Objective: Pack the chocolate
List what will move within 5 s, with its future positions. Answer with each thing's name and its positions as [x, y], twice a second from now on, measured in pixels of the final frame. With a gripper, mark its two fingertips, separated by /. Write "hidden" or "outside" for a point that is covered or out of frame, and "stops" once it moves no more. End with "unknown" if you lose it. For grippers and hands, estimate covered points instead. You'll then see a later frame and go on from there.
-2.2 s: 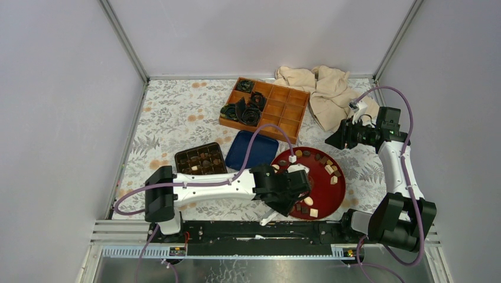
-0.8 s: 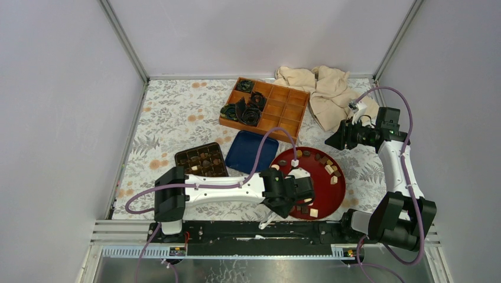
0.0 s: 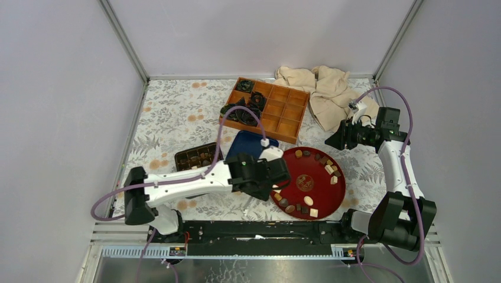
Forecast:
metal tongs: [261, 197] [220, 190] [199, 200] [194, 203] [189, 205] [189, 204] [190, 204] [191, 203] [192, 200] [192, 196] [196, 187]
robot's left gripper: [256, 191]/[264, 194] [221, 191]/[229, 193] [200, 199]/[209, 198] [193, 204]/[201, 202] [190, 206]/[198, 204] [191, 207]/[199, 204] [192, 207]/[200, 204] [192, 206]/[200, 203] [192, 207]/[200, 203] [193, 207]/[200, 203] [198, 192]/[205, 190]

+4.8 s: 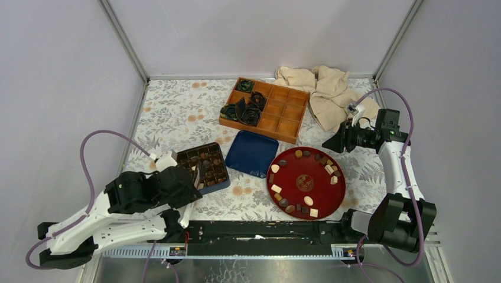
blue chocolate box with compartments: [202, 169] [202, 170] [202, 170] [200, 170] [197, 165] [194, 160] stops
metal tongs: [193, 194] [204, 174] [207, 155] [197, 135] [195, 141] [192, 148] [220, 162] [268, 182] [280, 174] [286, 169] [287, 168]
robot's left gripper: [195, 197]/[202, 194] [210, 178]/[217, 176] [207, 154]/[215, 153] [195, 138]/[203, 136] [188, 141]/[196, 140] [191, 151]/[199, 150] [224, 168]/[229, 168] [266, 186]/[272, 189] [278, 175]/[287, 179] [277, 171]/[286, 175] [280, 168]/[289, 172]
robot's right gripper: [322, 145]/[327, 142] [294, 166]/[295, 152] [244, 194]/[241, 190] [223, 196]/[221, 192] [225, 174]/[225, 170] [225, 158]/[226, 154] [293, 149]/[294, 142] [325, 144]/[333, 138] stops

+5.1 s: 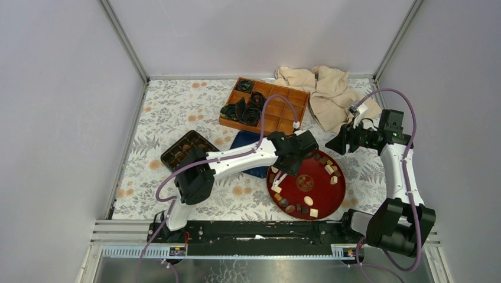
metal tongs: [287, 167] [287, 167] [273, 169] [244, 173] [218, 179] [193, 184] [188, 187] [189, 190] [189, 192] [189, 188] [194, 167]
robot's left gripper: [281, 167]/[290, 171] [282, 168]/[289, 171] [270, 171]/[278, 174] [223, 176]/[232, 177] [191, 190]/[200, 188] [186, 194]/[194, 191] [187, 196]/[195, 194] [187, 198]/[195, 195] [186, 200]/[195, 197] [185, 200]/[196, 197] [188, 190]/[197, 187]

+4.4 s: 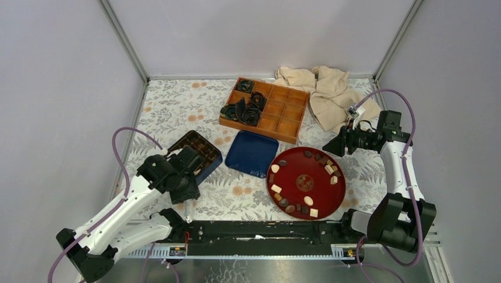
metal tongs: [189, 192] [193, 170] [198, 148] [185, 132] [158, 145] stops
robot's left gripper: [185, 200]/[196, 197] [188, 193]/[197, 190] [201, 168]/[208, 166] [179, 128]/[184, 128] [157, 135]/[162, 136] [150, 148]/[161, 147] [140, 135]/[161, 130] [148, 122]/[168, 118] [169, 131]/[178, 133] [178, 139]/[184, 141] [184, 142]/[184, 142]

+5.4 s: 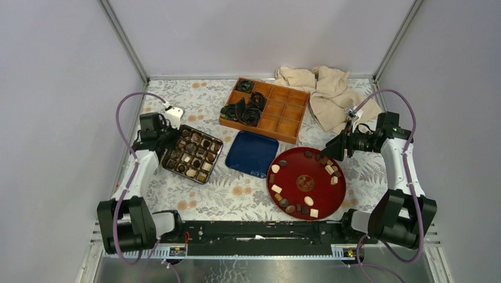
round caramel-coloured chocolate: [182, 144] [182, 145] [179, 144] [176, 151] [177, 154] [178, 154] [178, 154] [178, 154] [178, 154] hidden hidden
robot's left gripper: [177, 138]/[177, 138] [175, 140]/[175, 140] [173, 139]/[173, 139] [169, 149]/[169, 149] [171, 151]/[171, 151] [158, 142]/[172, 137] [156, 138]/[174, 134] [155, 138]/[174, 134] [171, 131]/[189, 131] [217, 137]/[225, 156] [238, 137]/[240, 157]
robot's right gripper: [320, 152]/[325, 145] [320, 152]/[325, 145] [320, 152]/[325, 145] [320, 153]/[325, 146] [307, 156]/[309, 143] [252, 173]/[253, 156] [239, 174]/[243, 164] [242, 172]/[242, 172] [239, 165]/[239, 165] [257, 156]/[257, 156] [262, 157]/[262, 157]

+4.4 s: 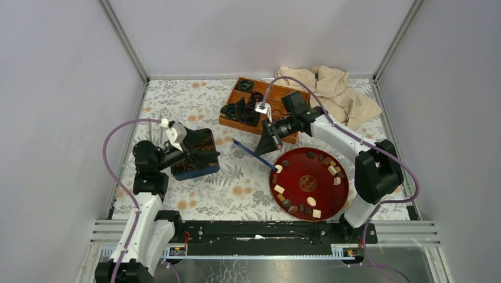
blue chocolate box with compartments: [194, 154] [194, 154] [194, 154] [194, 154] [194, 154] [194, 154] [194, 154] [194, 154] [194, 154] [210, 158] [234, 165]
blue square lid: [255, 156] [257, 158] [258, 161] [256, 159] [257, 154] [263, 153] [269, 147] [273, 144] [274, 145] [270, 148] [264, 153]
round caramel-coloured chocolate: hidden hidden hidden hidden hidden hidden hidden [178, 154] [178, 154] [194, 158] [218, 164]
robot's left gripper: [211, 135]/[221, 151] [237, 138]/[240, 159] [247, 154]/[247, 157] [245, 153]/[245, 155] [243, 154]/[243, 155] [252, 153]/[253, 154] [231, 133]/[242, 140] [167, 140]/[184, 130] [165, 151]/[175, 145] [188, 158]/[190, 157] [210, 164]/[218, 160]
robot's right gripper: [254, 155]/[254, 155] [262, 156]/[262, 156] [263, 157]/[263, 157] [282, 143]/[280, 132] [291, 160]/[292, 149] [281, 153]/[281, 149] [285, 145]/[285, 144] [289, 142]/[289, 142] [289, 143]/[289, 143] [289, 144]/[289, 143] [280, 148]/[280, 148]

